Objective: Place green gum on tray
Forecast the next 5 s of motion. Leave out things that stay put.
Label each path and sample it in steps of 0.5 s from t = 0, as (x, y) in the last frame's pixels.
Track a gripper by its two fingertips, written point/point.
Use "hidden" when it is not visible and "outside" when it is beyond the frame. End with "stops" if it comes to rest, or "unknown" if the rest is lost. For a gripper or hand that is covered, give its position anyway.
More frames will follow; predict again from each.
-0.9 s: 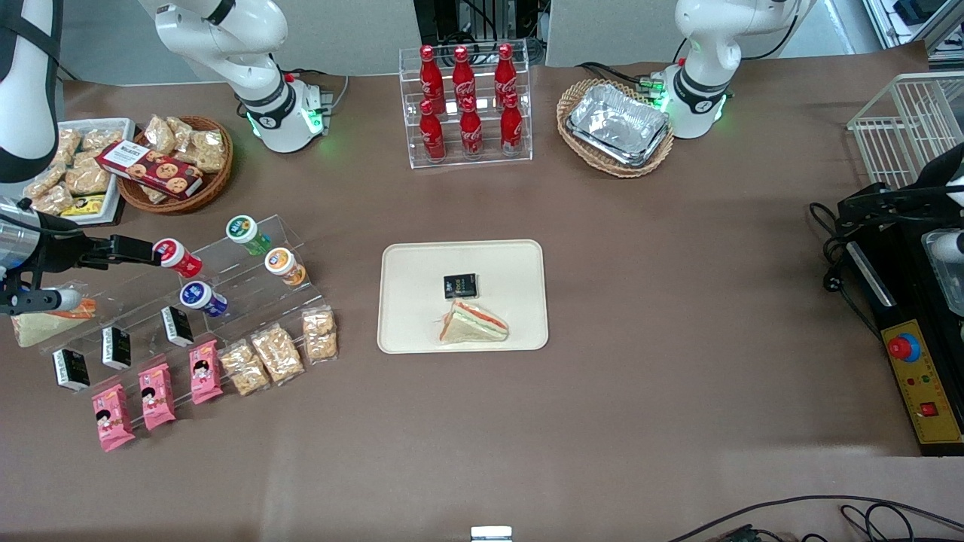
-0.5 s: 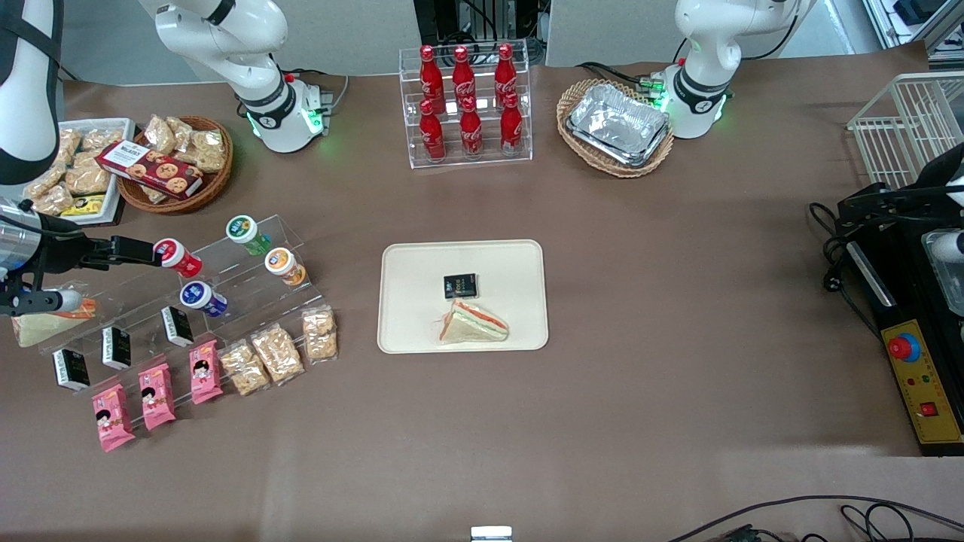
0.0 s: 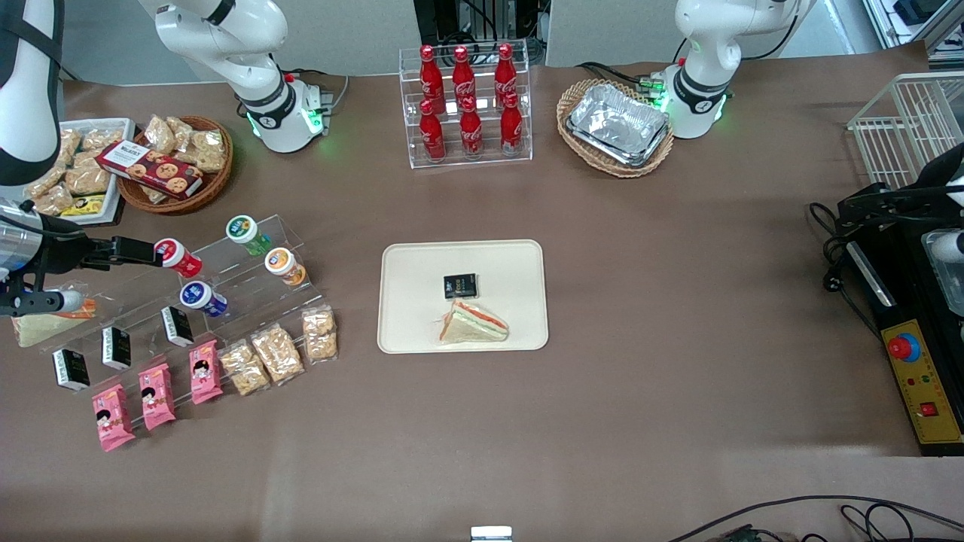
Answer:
green gum bottle: (249, 235) (249, 235) (249, 235) (249, 235) (249, 235) (249, 235) (249, 235) (221, 234) (180, 228) (227, 233) (297, 241)
gripper: (113, 265)/(161, 261) (98, 232)/(148, 227) (142, 221)/(188, 218) (186, 229)/(229, 227) (211, 236)/(251, 235) (225, 236)/(264, 235) (238, 237)/(262, 236) (212, 235)/(238, 233) (162, 227)/(192, 223) (185, 232)/(215, 230) (282, 239)/(310, 238)

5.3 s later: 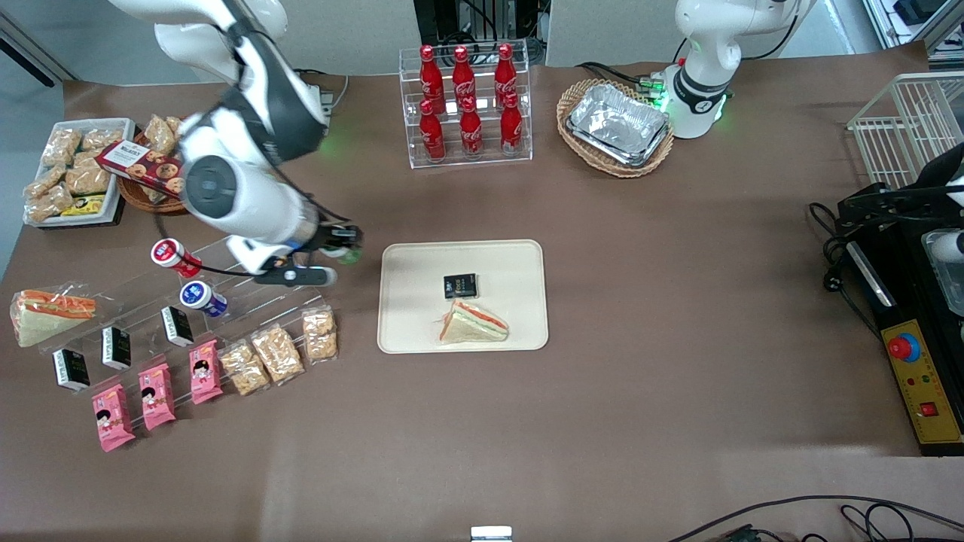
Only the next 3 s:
green gum bottle: (343, 247) (386, 260) (402, 267) stops
gripper: (328, 245)/(355, 245) (381, 255)/(405, 257) (396, 262)/(420, 265) (402, 270)/(424, 272) (380, 280)/(417, 285) (267, 291)/(311, 294) (149, 273)/(196, 277)

